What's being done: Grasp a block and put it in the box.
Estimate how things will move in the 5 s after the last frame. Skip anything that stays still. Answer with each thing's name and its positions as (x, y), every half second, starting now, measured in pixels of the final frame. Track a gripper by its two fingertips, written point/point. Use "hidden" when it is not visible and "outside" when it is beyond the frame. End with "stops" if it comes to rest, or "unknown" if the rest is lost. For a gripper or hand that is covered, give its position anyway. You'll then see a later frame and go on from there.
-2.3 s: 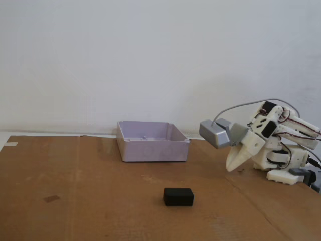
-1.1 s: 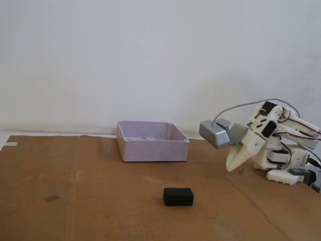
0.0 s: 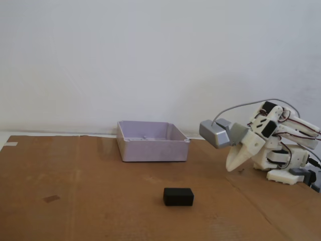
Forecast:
gripper: (227, 169)/(227, 169) (227, 170)/(227, 170) (224, 170)/(224, 170) (211, 157)/(211, 157) (207, 156)/(207, 156) (201, 158)/(201, 158) (191, 165)/(191, 165) (187, 172)/(187, 172) (184, 173)/(174, 161) (194, 180)/(180, 166) (185, 193)/(171, 179)

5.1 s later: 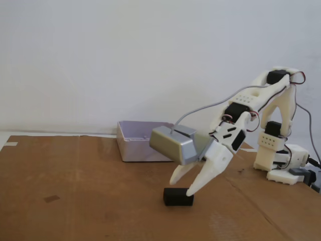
black block: (179, 197) (179, 197) (179, 197) (179, 197) (179, 197) (179, 197) (179, 198) (180, 200) (176, 187) (171, 171) (165, 155)
gripper: (185, 194)/(170, 180) (181, 192)/(166, 179) (180, 191)/(160, 173) (182, 193)/(162, 176) (185, 202)/(164, 188) (187, 208)/(166, 195) (184, 207)/(168, 197) (184, 207)/(175, 201) (184, 207)/(175, 201) (168, 192)/(160, 185) (165, 160)/(158, 152)

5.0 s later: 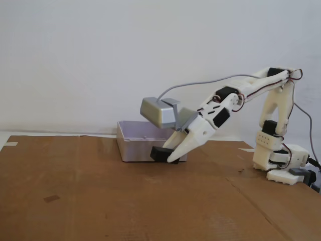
black block: (165, 155) (163, 139) (160, 123) (167, 119) (171, 121) (166, 125) (157, 123) (155, 125) (155, 126) (155, 127) (155, 130)
gripper: (165, 160)/(158, 152) (165, 140)/(159, 131) (157, 123)/(153, 114) (166, 121)/(162, 112) (169, 120)/(166, 112) (162, 125)/(158, 118) (155, 125)/(150, 117) (151, 126)/(147, 119) (152, 127)/(147, 120) (152, 128)/(148, 120) (151, 132)/(147, 125)

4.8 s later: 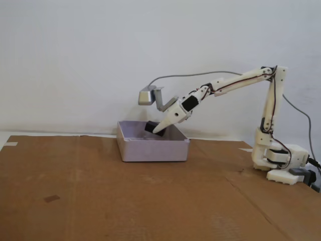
black block: (155, 129) (155, 132) (155, 135) (155, 138) (155, 143) stops
gripper: (152, 129)/(148, 122) (152, 138)/(146, 130) (152, 139)/(147, 132) (152, 139)/(146, 131) (152, 139)/(142, 126) (151, 136)/(149, 133) (148, 123)/(147, 120) (148, 114)/(147, 112) (156, 97)/(156, 95) (174, 106)/(173, 103) (189, 116)/(188, 114)

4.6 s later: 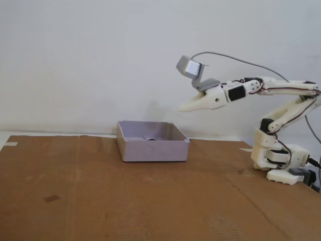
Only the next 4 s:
gripper: (177, 107)/(176, 104) (191, 119)/(190, 116) (197, 131)/(197, 128) (204, 146)/(203, 143) (218, 163)/(216, 162) (226, 169)/(224, 168) stops

